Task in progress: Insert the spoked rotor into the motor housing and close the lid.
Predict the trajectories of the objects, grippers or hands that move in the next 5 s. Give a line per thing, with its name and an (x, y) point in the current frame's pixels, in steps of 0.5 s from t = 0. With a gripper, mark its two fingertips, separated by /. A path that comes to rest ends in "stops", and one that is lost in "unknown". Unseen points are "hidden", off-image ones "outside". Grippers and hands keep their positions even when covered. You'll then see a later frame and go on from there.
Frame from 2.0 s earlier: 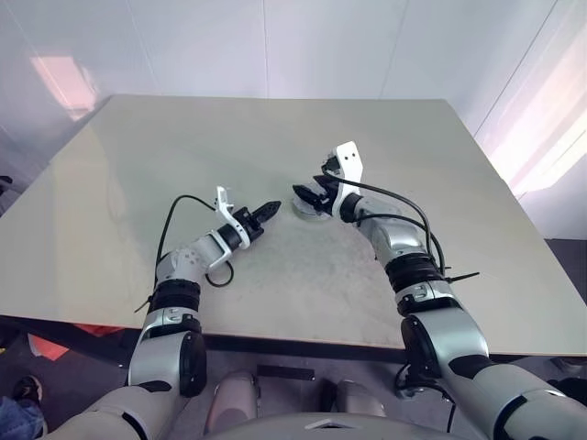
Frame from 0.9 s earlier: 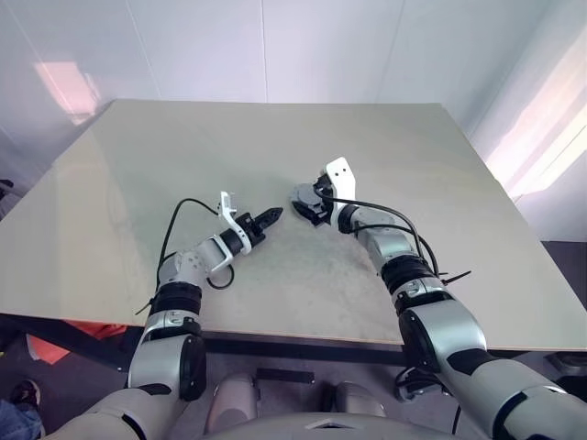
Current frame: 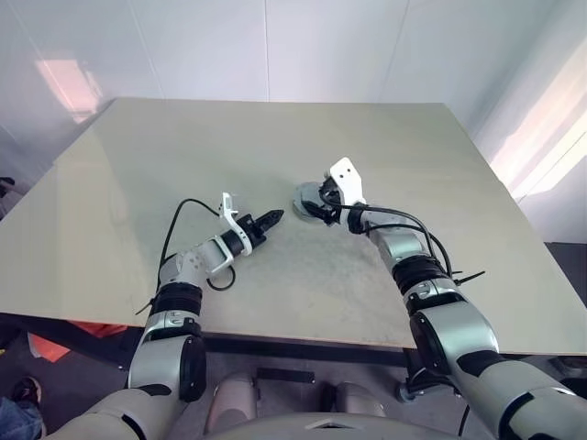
round gray lid: (312, 198) (305, 205) (300, 216) (300, 222) (298, 224) (296, 224) (298, 224) (298, 225) (298, 225) stops
round gray motor housing: (312, 204) (306, 211) (300, 222) (300, 228) (298, 231) (297, 232) (298, 231) stops
left gripper: (284, 210)/(282, 214) (284, 210)/(282, 214) (269, 206)/(267, 209) (266, 206)/(264, 210) (269, 209)/(267, 213) (271, 211)/(270, 215) (272, 212)/(270, 216) stops
right gripper: (301, 201)/(318, 189) (296, 210)/(313, 193) (290, 220)/(306, 202) (290, 227)/(306, 208) (288, 229)/(303, 209) (287, 229)/(301, 209) (289, 230)/(302, 209) stops

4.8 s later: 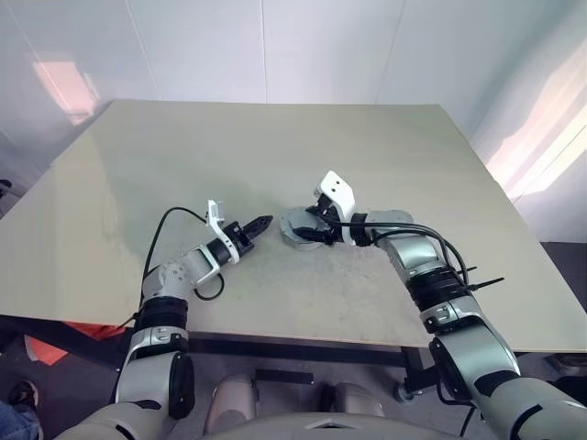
left gripper: (273, 215)/(271, 219) (273, 216)/(271, 220) (273, 217)/(271, 221) (272, 219)/(271, 223) (273, 219)/(271, 223) (276, 218)/(274, 222) (280, 221)/(278, 225) (283, 219)/(282, 223) (288, 220)/(285, 224) stops
right gripper: (292, 230)/(305, 210) (294, 230)/(307, 209) (293, 231)/(306, 210) (290, 231)/(303, 210) (288, 230)/(301, 210) (284, 231)/(298, 211) (284, 231)/(298, 212) (286, 233)/(299, 214) (288, 232)/(306, 208) (313, 210)/(335, 202) (325, 210)/(338, 216)

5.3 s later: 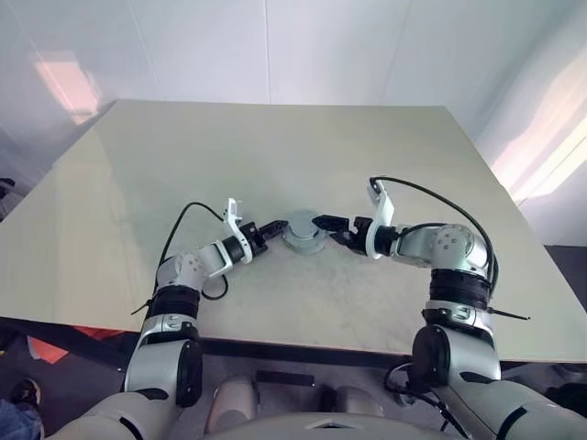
round gray lid: (305, 228) (301, 226) (299, 223) (300, 214) (292, 169) (284, 171) (276, 174) (271, 176) (262, 185) (219, 194) hidden
round gray motor housing: (305, 236) (301, 234) (299, 231) (300, 222) (292, 175) (284, 179) (277, 183) (272, 185) (263, 192) (220, 199) hidden
left gripper: (288, 221)/(286, 225) (285, 220)/(283, 224) (282, 218)/(280, 222) (264, 206)/(262, 211) (257, 197)/(255, 203) (262, 186)/(260, 198) (267, 176)/(265, 192) (269, 170)/(267, 188) (260, 179)/(259, 194) (217, 185)/(219, 198) (207, 181)/(216, 192)
right gripper: (312, 220)/(325, 234) (304, 220)/(314, 234) (297, 219)/(306, 233) (299, 209)/(306, 223) (293, 162)/(297, 179) (285, 165)/(290, 182) (277, 169)/(283, 185) (271, 170)/(278, 187) (290, 166)/(297, 179) (304, 166)/(311, 176) (310, 174)/(322, 176)

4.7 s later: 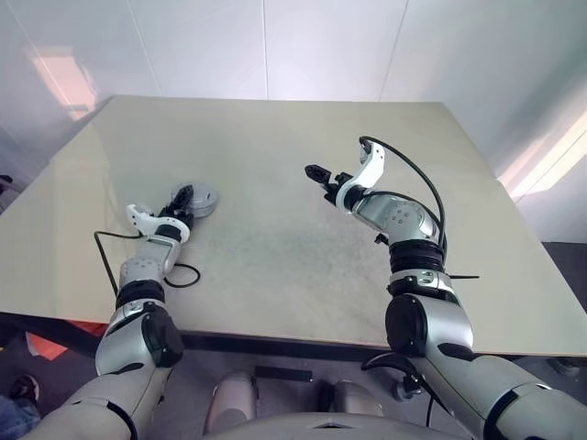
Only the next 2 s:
left gripper: (192, 185)/(195, 198) (216, 178)/(230, 187) (241, 170)/(265, 177) (259, 188)/(283, 204) (264, 192)/(287, 212)
right gripper: (305, 168)/(311, 178) (314, 178)/(330, 174) (324, 188)/(349, 170) (342, 205)/(364, 184) (349, 211)/(370, 189)

